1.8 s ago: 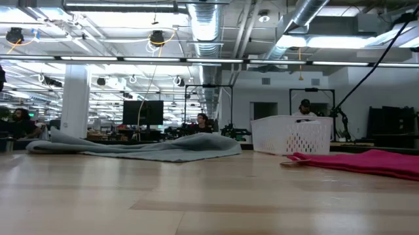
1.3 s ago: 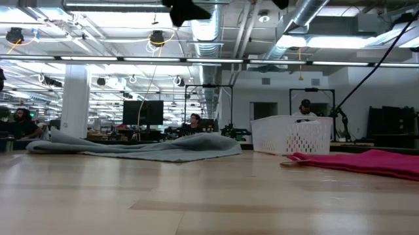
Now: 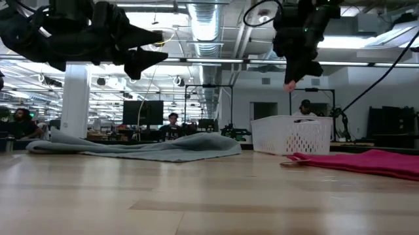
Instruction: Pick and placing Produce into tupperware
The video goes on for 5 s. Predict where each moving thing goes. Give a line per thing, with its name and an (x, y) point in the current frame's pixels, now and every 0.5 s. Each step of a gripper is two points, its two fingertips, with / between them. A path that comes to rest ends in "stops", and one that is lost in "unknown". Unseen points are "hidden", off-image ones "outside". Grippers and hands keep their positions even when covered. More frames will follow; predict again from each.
small pink toy produce: (289, 86) (288, 117) hidden hidden hidden hidden hidden hidden hidden hidden hidden
robot's left gripper: (168, 53)/(163, 38) (167, 56)/(162, 40) (167, 57)/(162, 42) (166, 66)/(166, 55) (167, 41)/(159, 21) outside outside (139, 7)/outside (132, 26)/(121, 8) (127, 48)/(119, 36) (130, 60)/(126, 51)
robot's right gripper: (285, 83)/(287, 86) (280, 115)/(283, 117) (279, 130)/(284, 133) (262, 85)/(268, 94) outside outside outside outside (361, 20)/(340, 35) (347, 35)/(332, 47) (333, 53)/(322, 61)

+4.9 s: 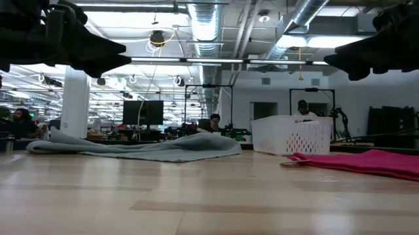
robot's left gripper: (131, 59)/(126, 50) (117, 61)/(111, 51) (112, 56)/(98, 44) (112, 58)/(99, 45) (113, 60)/(101, 48) (114, 74)/(103, 63) stops
robot's right gripper: (335, 51)/(323, 60) (335, 54)/(322, 63) (330, 56)/(320, 64) (340, 51)/(324, 61) (332, 57)/(321, 65) (328, 67)/(318, 75) stops

